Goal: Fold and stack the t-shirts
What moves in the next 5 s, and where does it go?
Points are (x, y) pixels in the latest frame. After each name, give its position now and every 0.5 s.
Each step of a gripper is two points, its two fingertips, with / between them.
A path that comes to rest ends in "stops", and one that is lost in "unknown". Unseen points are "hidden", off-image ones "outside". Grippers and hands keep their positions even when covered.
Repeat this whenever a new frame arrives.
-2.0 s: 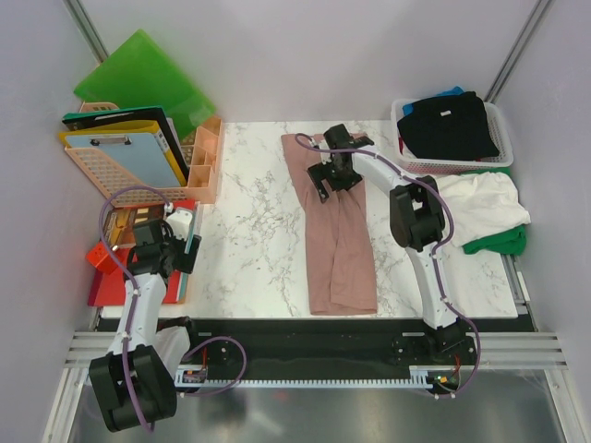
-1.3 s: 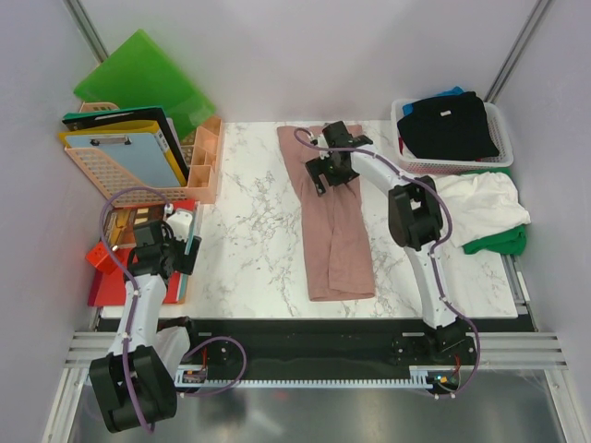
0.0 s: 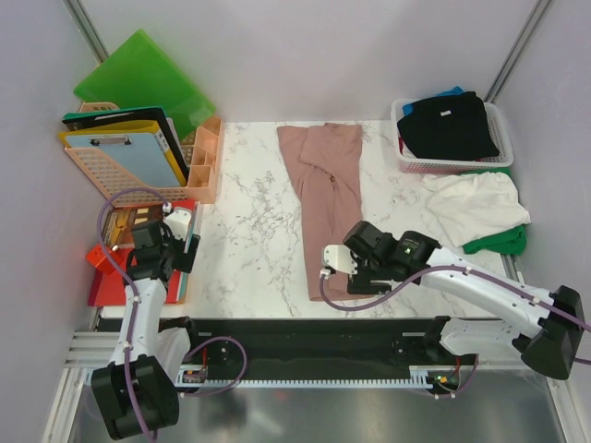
robot's right gripper: (374, 282)/(375, 248) (341, 315)/(335, 280) (335, 314)/(331, 282) (334, 292)/(335, 262) (333, 276)/(333, 276) (335, 280)/(335, 280) (335, 298)/(335, 298) (337, 315)/(333, 283) (337, 253)/(349, 221) (327, 183)/(350, 161) (305, 177)/(324, 159)

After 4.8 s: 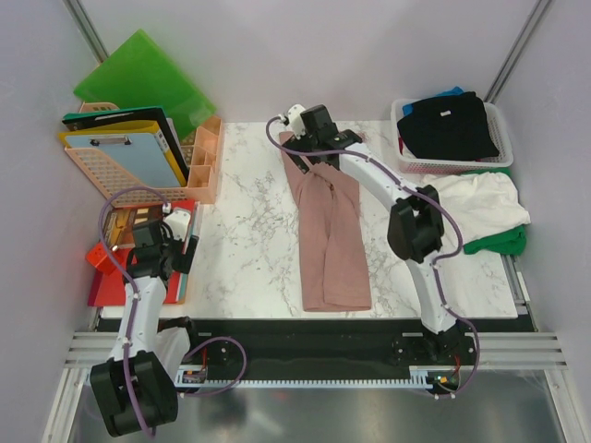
dusty pink t-shirt: (329, 218) (331, 217) (331, 216) (331, 216) (331, 215) (331, 215) (331, 215) (328, 220) (325, 226) (324, 227) (316, 218)
robot's right gripper: (303, 163)/(323, 143) (315, 175)/(335, 160) (310, 173)/(329, 159) (305, 168)/(321, 155) (306, 165)/(322, 153) (310, 167)/(315, 163) (312, 168)/(312, 168) (292, 180)/(297, 175) (298, 182)/(314, 166) (313, 214)/(335, 199) (316, 219)/(339, 206)

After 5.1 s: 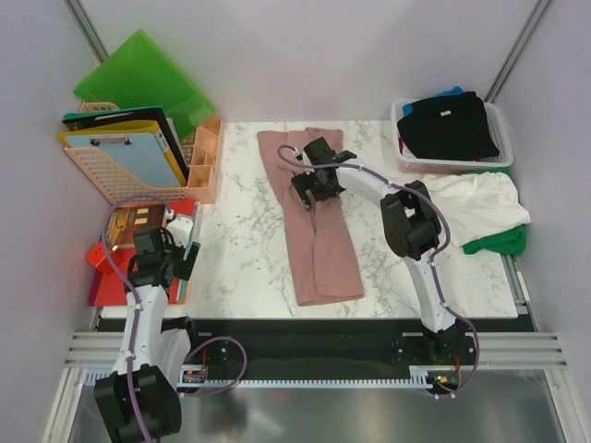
robot's right gripper: (308, 209)/(330, 197) (307, 205)/(329, 192) (336, 204)/(355, 175) (357, 290)/(356, 257) (318, 304)/(316, 271) (317, 316)/(314, 283) (320, 317)/(317, 286) (314, 291)/(315, 260) (315, 290)/(316, 259) (316, 297)/(318, 265) (321, 304)/(323, 273)

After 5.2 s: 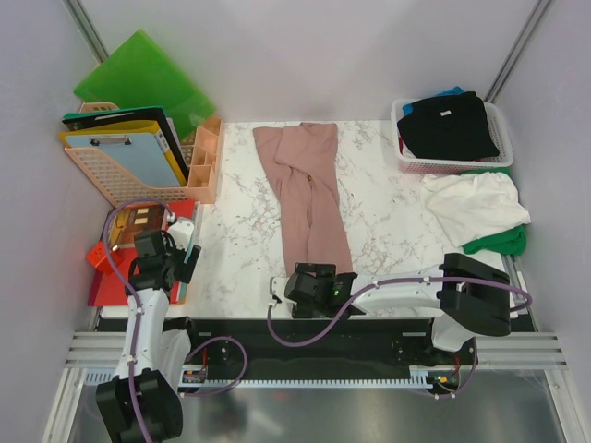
dusty pink t-shirt: (309, 208) (309, 208) (309, 208) (309, 208) (309, 204) (307, 196) stops
robot's right gripper: (319, 301)/(321, 271) (318, 294)/(320, 266) (315, 297)/(316, 271) (314, 296)/(314, 296) (321, 275)/(321, 275) (313, 245)/(313, 245) (305, 213)/(305, 213) (307, 220)/(310, 202) (317, 228)/(324, 205) (332, 254)/(345, 233) (338, 248)/(354, 230)

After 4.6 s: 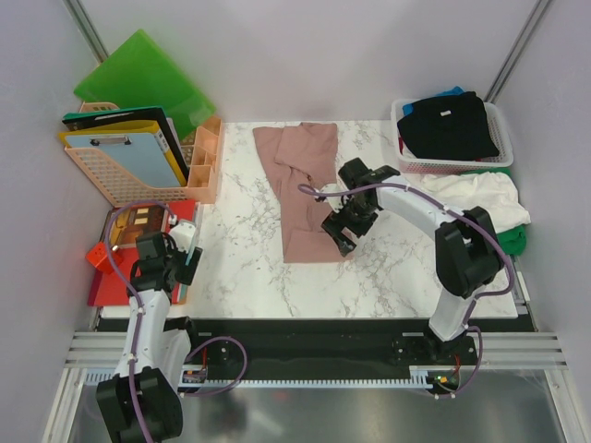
robot's right gripper: (342, 254)/(356, 235) (337, 248)/(353, 234) (337, 249)/(352, 240) (339, 244)/(339, 244) (331, 238)/(331, 238) (326, 221)/(326, 221) (327, 225)/(327, 225) (340, 273)/(346, 258) (345, 278)/(351, 261) (323, 252)/(332, 234) (325, 254)/(334, 236)

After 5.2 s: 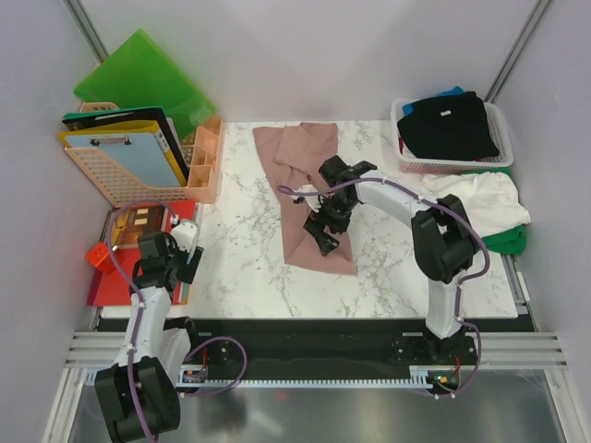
robot's right gripper: (322, 254)/(331, 234) (316, 260)/(324, 239) (314, 289)/(319, 267) (316, 300)/(320, 273) (326, 288)/(336, 261) (319, 289)/(329, 261) (309, 302)/(316, 272) (310, 305)/(316, 276) (308, 288)/(309, 284) (318, 281)/(318, 281) (310, 249)/(310, 249)

